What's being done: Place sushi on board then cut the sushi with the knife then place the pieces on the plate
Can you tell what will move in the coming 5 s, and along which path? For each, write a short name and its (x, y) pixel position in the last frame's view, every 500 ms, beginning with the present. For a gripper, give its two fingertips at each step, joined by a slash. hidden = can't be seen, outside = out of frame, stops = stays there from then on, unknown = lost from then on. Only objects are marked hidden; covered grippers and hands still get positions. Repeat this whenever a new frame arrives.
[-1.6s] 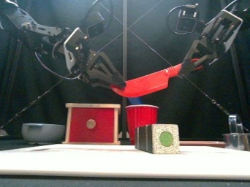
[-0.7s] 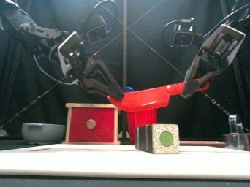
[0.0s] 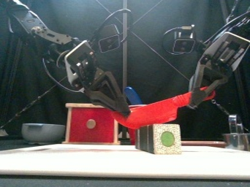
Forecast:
red plastic knife: (161, 109) (162, 119) (162, 129) (161, 125) (160, 110) (160, 104) (161, 110) (161, 110) (161, 110) (161, 111) (162, 118)
toy sushi piece with green centre: (165, 139) (162, 139) (159, 139) stops
toy sushi piece: (159, 139) (156, 138) (154, 138) stops
left gripper: (128, 116)/(125, 115) (127, 123)/(124, 122) (126, 130)/(123, 128) (126, 125)/(123, 123) (127, 110)/(123, 109) (127, 104)/(124, 104) (127, 111)/(123, 110) (127, 112)/(123, 111) (127, 112)/(123, 111) (127, 112)/(123, 111) (127, 119)/(123, 118)
right gripper: (193, 107)/(189, 106) (193, 121)/(189, 120) (193, 135)/(189, 133) (193, 131)/(189, 129) (192, 115)/(188, 114) (193, 107)/(189, 106) (195, 112)/(191, 110) (195, 112)/(191, 111) (195, 113)/(190, 112) (195, 113)/(191, 112) (197, 123)/(193, 121)

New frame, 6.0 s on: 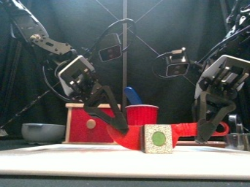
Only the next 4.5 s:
red plastic knife: (165, 134) (164, 134) (163, 119) (162, 107) (163, 107) (164, 112) (165, 121) (166, 130) (168, 129) (167, 103)
left gripper: (126, 133)/(122, 131) (126, 133)/(123, 131) (128, 117)/(124, 116) (129, 105)/(125, 104) (128, 107)/(124, 106) (128, 112)/(124, 111) (125, 121)/(122, 119) (123, 129)/(120, 127) (123, 128)/(120, 126) (127, 100)/(123, 100)
right gripper: (202, 142)/(197, 140) (199, 142)/(195, 140) (198, 127)/(194, 126) (198, 115)/(193, 113) (201, 112)/(197, 111) (203, 117)/(198, 116) (207, 128)/(201, 126) (211, 140)/(205, 137) (214, 139)/(208, 137) (211, 113)/(206, 112)

